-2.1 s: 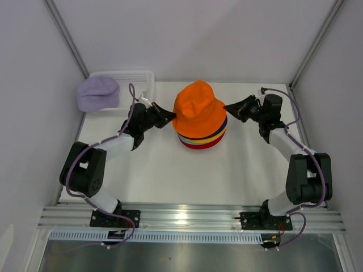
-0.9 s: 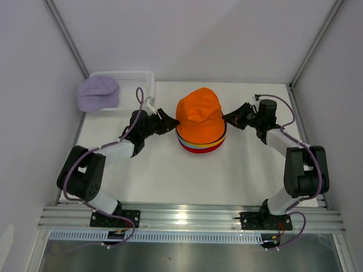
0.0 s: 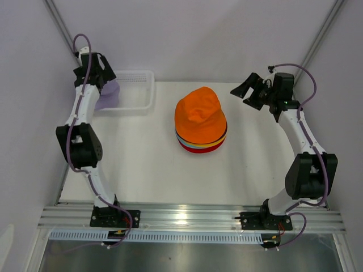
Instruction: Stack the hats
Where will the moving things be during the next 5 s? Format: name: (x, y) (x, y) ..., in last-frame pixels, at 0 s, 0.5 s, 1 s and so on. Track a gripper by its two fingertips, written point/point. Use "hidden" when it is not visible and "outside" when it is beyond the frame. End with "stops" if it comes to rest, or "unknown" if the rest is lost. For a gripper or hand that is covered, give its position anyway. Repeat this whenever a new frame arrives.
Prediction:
purple bucket hat: (98, 94) (98, 94) (99, 94) (101, 93) (113, 87) (152, 78) (181, 90) (191, 92) (195, 88) (194, 109) (181, 153)
robot's left gripper: (93, 84)/(110, 75) (93, 93)/(108, 85) (94, 96)/(108, 89) (103, 95)/(103, 95) (103, 80)/(103, 80) (141, 58)/(141, 58) (185, 70)/(185, 70) (197, 72)/(197, 72) (201, 77)/(201, 77) (201, 49)/(201, 49) (203, 69)/(203, 69)
robot's right gripper: (232, 92)/(244, 100) (234, 90)/(245, 100) (235, 88)/(245, 98) (237, 87)/(247, 97) (235, 82)/(244, 93) (234, 76)/(242, 85) (237, 88)/(245, 96) (239, 90)/(247, 100) stops

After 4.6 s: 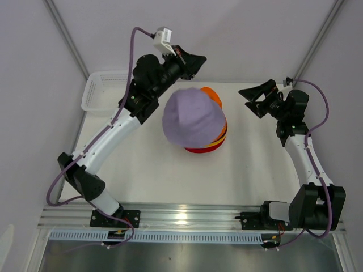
purple bucket hat: (193, 118) (177, 166) (176, 167) (176, 166) (173, 161) (176, 120) (182, 102) (196, 100) (204, 108) (203, 110) (202, 113)
robot's left gripper: (205, 57)/(205, 57) (182, 83)/(190, 84) (126, 139)/(142, 131) (112, 148)/(126, 136) (110, 152)/(125, 140) (106, 145)/(120, 133) (114, 139)/(127, 128) (127, 134)/(140, 125) (139, 122)/(153, 115) (156, 108)/(168, 101) (163, 104)/(174, 98)
robot's right gripper: (240, 91)/(246, 102) (238, 94)/(244, 104) (197, 133)/(207, 119) (163, 169)/(170, 152) (164, 154)/(164, 154) (167, 100)/(167, 100) (191, 84)/(191, 84) (211, 84)/(211, 84) (222, 101)/(222, 101) (226, 102)/(229, 105) (230, 111)/(230, 111)

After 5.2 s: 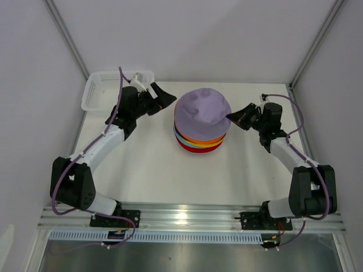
robot's left gripper: (164, 104)/(176, 98) (172, 105)/(181, 100) (177, 105)/(185, 99) (184, 100)/(184, 100) (177, 95)/(177, 95) (178, 102)/(178, 102) (175, 110)/(175, 110) (172, 117)/(172, 117) (172, 115)/(172, 115) (172, 112)/(172, 112) (172, 112)/(172, 112)
robot's right gripper: (228, 116)/(228, 116) (227, 118)/(228, 119) (227, 118)/(228, 119) (228, 119)/(228, 119) (230, 113)/(230, 113) (231, 117)/(231, 117) (222, 120)/(222, 120) (223, 123)/(225, 125) (229, 101)/(234, 107) (216, 99)/(220, 105) (218, 99)/(218, 99)

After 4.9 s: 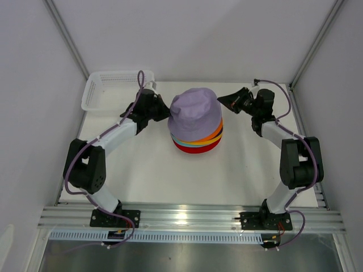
robot's left gripper: (172, 112)/(172, 112) (170, 99)/(170, 99) (174, 103)/(174, 103) (173, 110)/(173, 110) (174, 117)/(174, 117) (153, 113)/(165, 111) (172, 127)/(181, 133) (187, 138)/(194, 142) (187, 143)/(193, 146) (184, 138)/(191, 142) (158, 116)/(175, 120)
robot's right gripper: (218, 99)/(218, 99) (223, 94)/(223, 94) (224, 99)/(224, 99) (220, 110)/(220, 110) (220, 116)/(220, 116) (221, 118)/(227, 123) (228, 94)/(237, 99) (210, 103)/(217, 106) (208, 106)/(213, 108) (210, 101)/(218, 106) (233, 88)/(243, 94)

